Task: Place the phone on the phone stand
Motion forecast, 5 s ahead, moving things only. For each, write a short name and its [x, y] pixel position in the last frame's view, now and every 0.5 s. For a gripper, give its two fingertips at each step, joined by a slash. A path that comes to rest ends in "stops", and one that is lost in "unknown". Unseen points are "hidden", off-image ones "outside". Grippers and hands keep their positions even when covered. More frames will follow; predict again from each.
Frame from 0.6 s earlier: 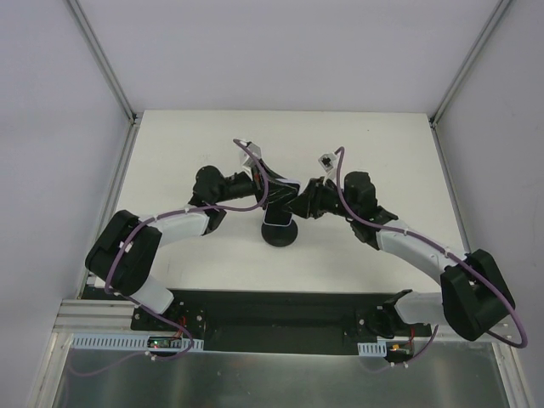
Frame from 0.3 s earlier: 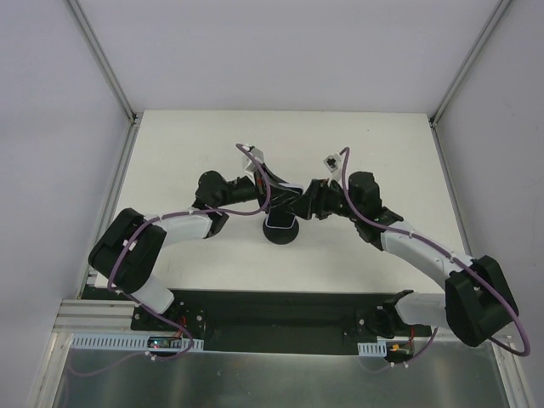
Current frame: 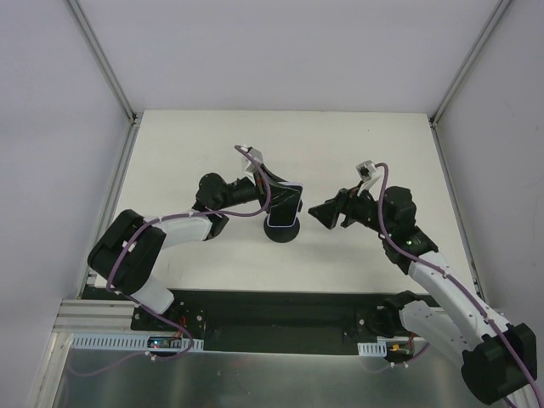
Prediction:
black phone with lavender case: [285, 206] [283, 199] [281, 194] [282, 195] [283, 196] [286, 196] [288, 193] [291, 189] [288, 190] stops
black round-base phone stand: [282, 221] [279, 215] [278, 210] [278, 210] [278, 210] [279, 210] [280, 208] [283, 204] [278, 206] stops
robot's left gripper: [298, 186]/[299, 188] [289, 174]/[291, 175] [292, 174]/[293, 176] [281, 174]/[293, 183] [285, 177]/[293, 181] [282, 191]/[288, 195] [284, 186]/[286, 187] [286, 184]/[288, 186] [284, 187]/[286, 188] [280, 188]/[282, 189] [277, 190]/[279, 191]
robot's right gripper: [310, 209]/[325, 202] [312, 212]/[329, 207] [311, 214]/[327, 209] [311, 216]/[327, 212] [312, 216]/[329, 212] [314, 216]/[330, 212] [314, 216]/[330, 212] [313, 216]/[330, 212] [313, 216]/[329, 212] [312, 218]/[313, 218] [286, 212]/[286, 212]

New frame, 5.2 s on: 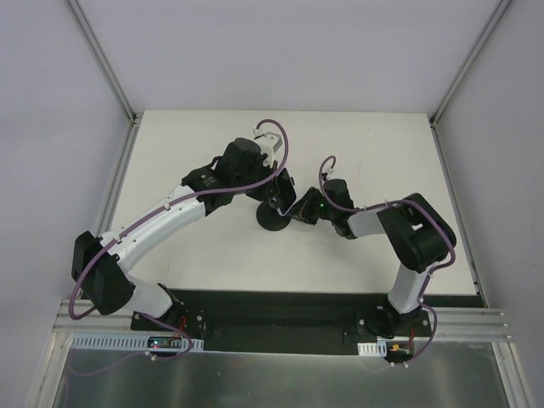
black phone with lavender case: [284, 192] [281, 194] [276, 197] [258, 190] [211, 175] [158, 205] [131, 211] [117, 227] [117, 220] stops
black round-base phone stand: [275, 209] [273, 210] [267, 212] [250, 209] [210, 199] [158, 238] [133, 244] [122, 260] [123, 252] stops
robot's left gripper: [276, 190]/[278, 191] [272, 195]/[274, 196] [269, 197]/[271, 198] [250, 189]/[252, 190] [206, 175]/[209, 175] [152, 202]/[155, 200] [122, 212]/[124, 210] [106, 230]/[107, 227] [106, 226]/[107, 223] [96, 238]/[108, 203] [112, 171]/[144, 153]
robot's right gripper: [284, 212]/[284, 212] [283, 211]/[283, 211] [287, 214]/[287, 214] [290, 214]/[291, 214] [298, 212]/[299, 212] [299, 213]/[301, 213] [298, 214]/[300, 214] [298, 216]/[300, 216] [298, 216]/[300, 216] [297, 214]/[299, 214] [316, 183]/[327, 179]

